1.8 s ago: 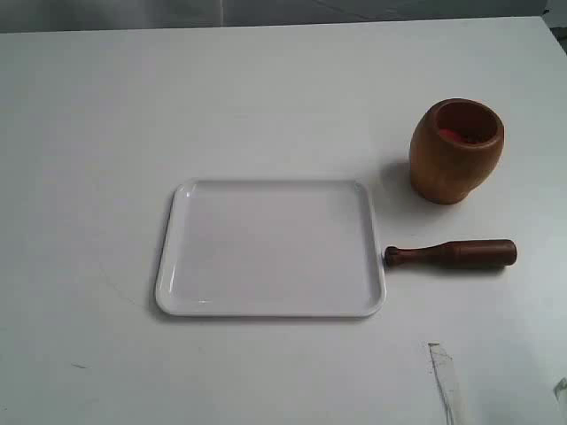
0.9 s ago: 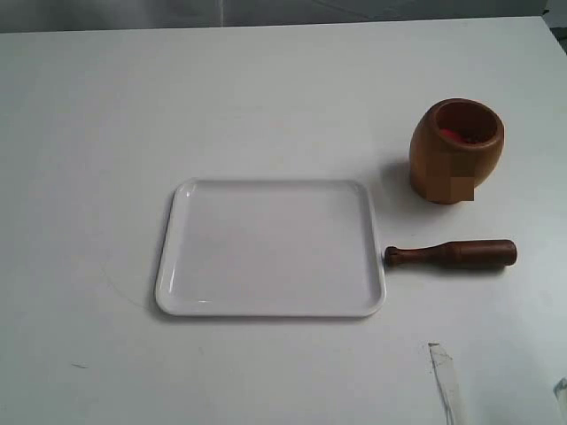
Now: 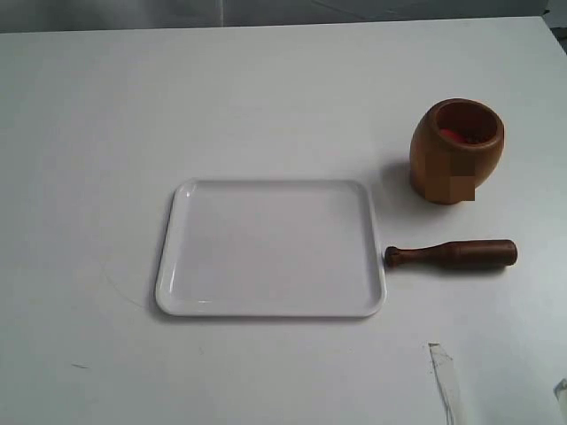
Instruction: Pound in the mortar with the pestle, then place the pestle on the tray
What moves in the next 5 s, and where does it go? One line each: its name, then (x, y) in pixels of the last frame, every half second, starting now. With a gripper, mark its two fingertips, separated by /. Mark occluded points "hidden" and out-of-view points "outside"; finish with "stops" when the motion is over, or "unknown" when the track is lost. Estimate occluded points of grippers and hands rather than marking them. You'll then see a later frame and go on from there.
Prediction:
dark wooden pestle: (452, 254) (452, 254) (452, 254) (452, 254) (452, 254) (453, 257) (454, 262) (455, 266) (454, 212) (479, 61) (490, 22)
robot's right gripper: outside outside outside (440, 220)/(440, 220) (429, 270)/(430, 228) (406, 260)/(410, 220) (414, 275)/(417, 242) (412, 265)/(414, 244) (411, 269)/(414, 254) (430, 9)/outside outside

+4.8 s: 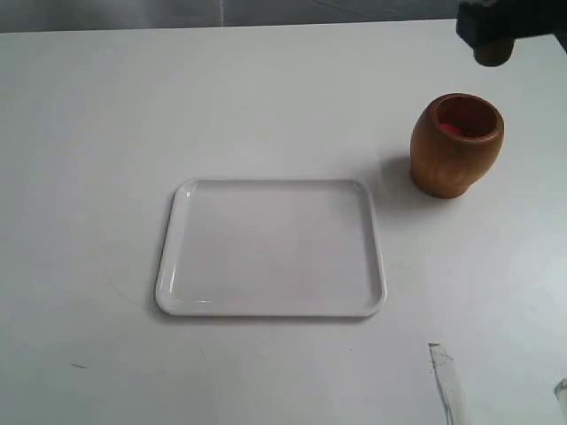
dark wooden pestle: (493, 11) (485, 39) (478, 68) (482, 73) (511, 21) (479, 75) (512, 10) (499, 34) (486, 57) (472, 62) (424, 43)
robot's right gripper: outside (527, 4)/(552, 1) (468, 35)/(490, 32) (478, 26)/(500, 24) outside (465, 56)/(486, 53) outside outside outside (454, 58)/(474, 53) outside

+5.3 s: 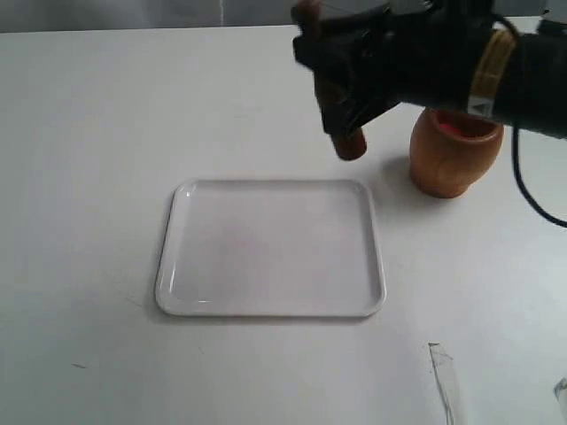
dark wooden pestle: (330, 81) (252, 207) (265, 231) (258, 241) (242, 261) (229, 277) stops
robot's right gripper: (295, 46)/(310, 33) (215, 186)/(226, 174) (224, 215)/(234, 204) (222, 217)/(238, 202) (211, 145)/(212, 144) (280, 71)/(280, 71) (394, 203)/(394, 203) (467, 223)/(467, 223) outside outside outside

